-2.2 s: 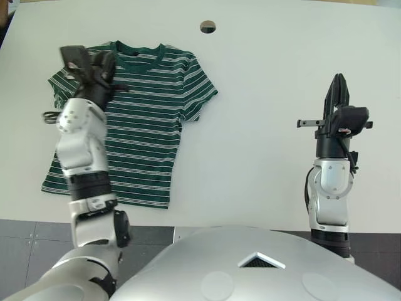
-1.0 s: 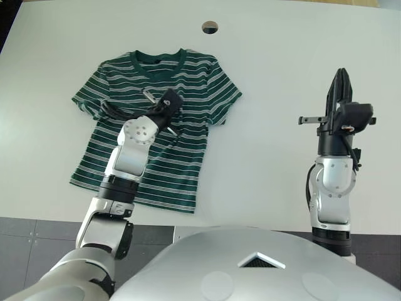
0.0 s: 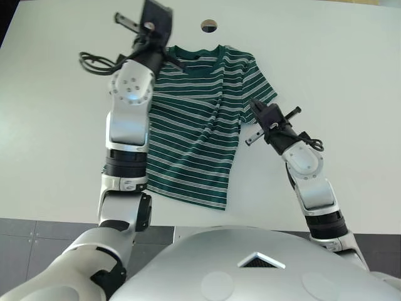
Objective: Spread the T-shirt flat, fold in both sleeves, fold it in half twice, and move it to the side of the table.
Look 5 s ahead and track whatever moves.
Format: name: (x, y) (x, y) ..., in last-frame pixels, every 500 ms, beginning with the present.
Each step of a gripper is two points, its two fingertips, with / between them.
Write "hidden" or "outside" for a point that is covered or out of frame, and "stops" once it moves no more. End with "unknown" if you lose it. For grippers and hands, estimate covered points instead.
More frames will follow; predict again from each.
green striped T-shirt: (186, 123) (198, 120) (215, 119) (238, 125) (240, 126) (243, 131) (244, 135) (244, 135) (246, 135) (248, 137) (249, 137)
left gripper: (157, 23)/(160, 24) (150, 24)/(153, 24) (143, 24)/(146, 24) (139, 24)/(142, 24) (141, 30)/(144, 31) (150, 49)/(155, 51) (157, 76)/(163, 79) (161, 100)/(165, 103) (175, 94)/(177, 96) (216, 89)/(218, 91) (221, 68)/(230, 76)
right gripper: (251, 102)/(253, 100) (254, 117)/(256, 114) (266, 129)/(266, 127) (278, 142)/(279, 139) (250, 162)/(251, 159) (252, 145)/(253, 142) (276, 100)/(278, 97) (322, 36)/(326, 33) (342, 32)/(346, 30) (344, 62)/(348, 60) (320, 89)/(330, 95)

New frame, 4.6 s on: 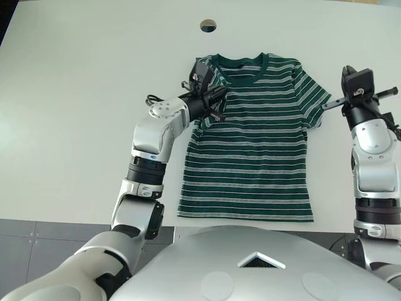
green striped T-shirt: (249, 137) (249, 137) (249, 137) (248, 138) (246, 140) (244, 142) stops
left gripper: (225, 88)/(227, 90) (220, 63)/(231, 73) (214, 35)/(227, 45) (207, 18)/(221, 27) (200, 19)/(214, 27) (197, 21)/(212, 28) (181, 147)/(181, 159) (174, 182)/(170, 197) (183, 183)/(179, 198) (193, 183)/(188, 200) (192, 194)/(190, 200)
right gripper: (344, 68)/(348, 66) (315, 95)/(326, 102) (314, 98)/(320, 99) (312, 95)/(315, 93) (292, 93)/(295, 90) (261, 100)/(272, 91) (316, 139)/(311, 167) (305, 174)/(310, 199) (299, 181)/(306, 201) (294, 189)/(302, 202) (289, 198)/(293, 202)

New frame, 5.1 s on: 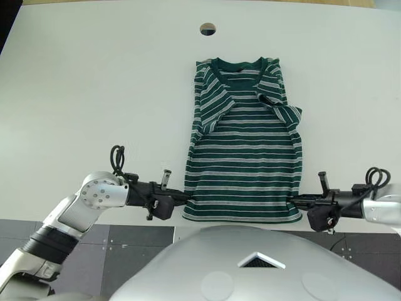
green striped T-shirt: (242, 144) (237, 150) (238, 117) (237, 108) (235, 102) (234, 101) (234, 101) (235, 108) (234, 126) (235, 130) (237, 130)
left gripper: (191, 197)/(190, 200) (180, 190)/(179, 194) (180, 92)/(180, 97) (185, 75)/(186, 79) (176, 59)/(179, 61) (206, 82)/(208, 84) (232, 116)/(233, 119) (213, 122)/(213, 124) (201, 119)/(202, 121) (203, 118)/(204, 121) (207, 119)/(208, 121)
right gripper: (289, 199)/(291, 203) (283, 184)/(285, 189) (293, 106)/(294, 110) (288, 90)/(288, 94) (289, 72)/(296, 68) (282, 62)/(288, 56) (269, 78)/(271, 74) (285, 111)/(286, 108) (279, 153)/(280, 150) (264, 160)/(264, 157) (248, 157)/(248, 155)

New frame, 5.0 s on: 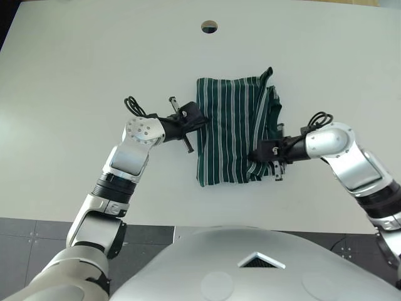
green striped T-shirt: (237, 130) (238, 130) (236, 134) (236, 134) (236, 134) (236, 133) (236, 133) (236, 132) (237, 120) (234, 109) (231, 98)
left gripper: (207, 119)/(208, 121) (208, 119)/(209, 121) (207, 119)/(208, 122) (179, 117)/(179, 128) (191, 156)/(184, 169) (204, 167)/(199, 173) (204, 169)/(202, 172) (201, 145)/(201, 151) (209, 101)/(209, 104) (206, 85)/(207, 89) (190, 58)/(194, 64)
right gripper: (248, 157)/(248, 155) (272, 166)/(272, 163) (263, 182)/(263, 179) (294, 155)/(297, 165) (272, 163)/(280, 176) (258, 170)/(264, 179) (262, 173)/(264, 177) (269, 159)/(270, 166) (276, 113)/(276, 119) (276, 85)/(272, 94) (276, 35)/(268, 46)

